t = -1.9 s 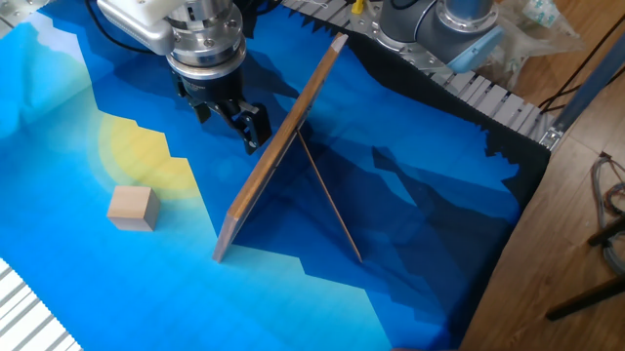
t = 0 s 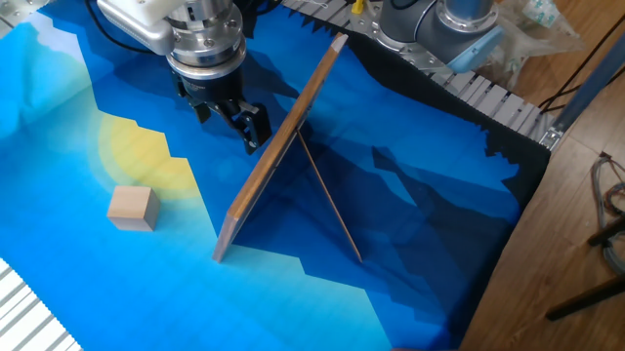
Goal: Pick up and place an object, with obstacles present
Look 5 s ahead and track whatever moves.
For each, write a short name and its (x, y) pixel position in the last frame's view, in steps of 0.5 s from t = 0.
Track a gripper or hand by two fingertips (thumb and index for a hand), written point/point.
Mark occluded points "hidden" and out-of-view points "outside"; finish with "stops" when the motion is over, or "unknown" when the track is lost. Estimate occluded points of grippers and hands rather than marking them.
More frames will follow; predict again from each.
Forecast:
wooden cube: (134, 208) (134, 208) (134, 208) (134, 208) (134, 208) (134, 208) (134, 208) (134, 208) (134, 208) (122, 212) (132, 180)
human hand: outside outside outside outside outside outside outside outside (147, 264)/(172, 235) (126, 242)/(155, 205) (126, 201)/(158, 170)
gripper: (251, 146)/(208, 117) (251, 146)/(208, 117) (251, 146)/(208, 117) (223, 139)/(222, 139) (209, 143)/(209, 143) (219, 146)/(218, 145) (207, 141)/(207, 141) (214, 140)/(213, 140) (214, 145)/(204, 139) (162, 142)/(141, 134) (139, 143)/(114, 136)

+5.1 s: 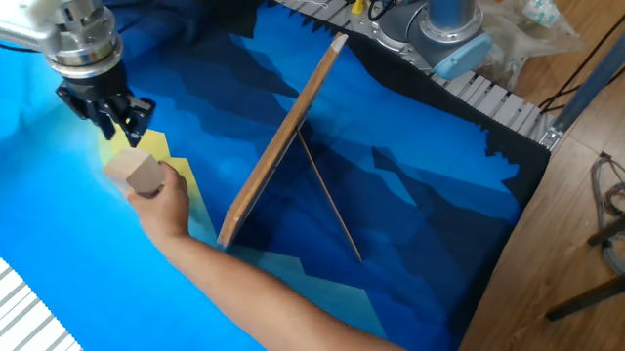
wooden cube: (135, 172) (130, 157) (129, 155) (129, 153) (116, 144) (109, 141) (104, 139) (108, 126) (99, 144) (95, 159) (130, 129)
human hand: (127, 192)/(160, 163) (125, 180)/(164, 150) (125, 176)/(164, 148) (124, 175)/(162, 146) (113, 165)/(154, 136) (118, 193)/(148, 174) (156, 310)/(147, 274) outside outside outside outside
gripper: (139, 143)/(112, 136) (136, 140)/(99, 130) (132, 131)/(95, 118) (136, 137)/(94, 123) (145, 148)/(100, 137) (118, 148)/(117, 148) (111, 147)/(110, 147) (114, 133)/(113, 132) (106, 147)/(105, 147) (101, 169)/(100, 169) (128, 137)/(127, 136)

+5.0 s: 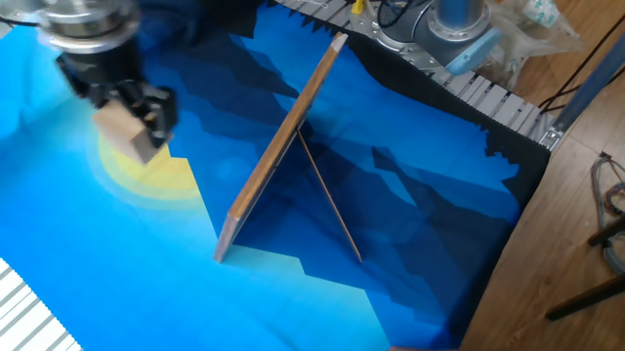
wooden cube: (130, 129) (170, 145) (187, 163) (244, 149) (274, 194) (286, 224) (286, 242) (286, 261) (287, 281) (288, 309) (289, 320)
human hand: outside outside outside outside outside outside outside (349, 318)/(337, 329) (340, 322)/(331, 320) (327, 328)/(321, 307) (296, 347)/(288, 283)
gripper: (135, 134)/(135, 134) (178, 145)/(177, 144) (197, 162)/(196, 162) (249, 147)/(248, 146) (284, 189)/(283, 189) (291, 234)/(290, 233) (289, 260)/(288, 260) (305, 271)/(274, 254) (315, 269)/(266, 248) (319, 266)/(269, 249) (315, 251)/(272, 235)

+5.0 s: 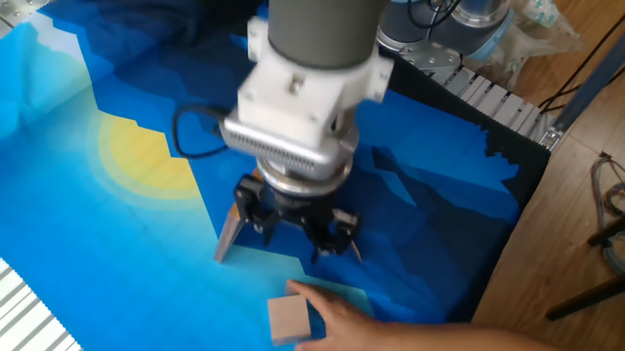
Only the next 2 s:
gripper: (316, 257)/(272, 241) (295, 214)/(255, 199) (232, 162)/(204, 151) (197, 131)/(191, 128) (199, 126)/(199, 125)

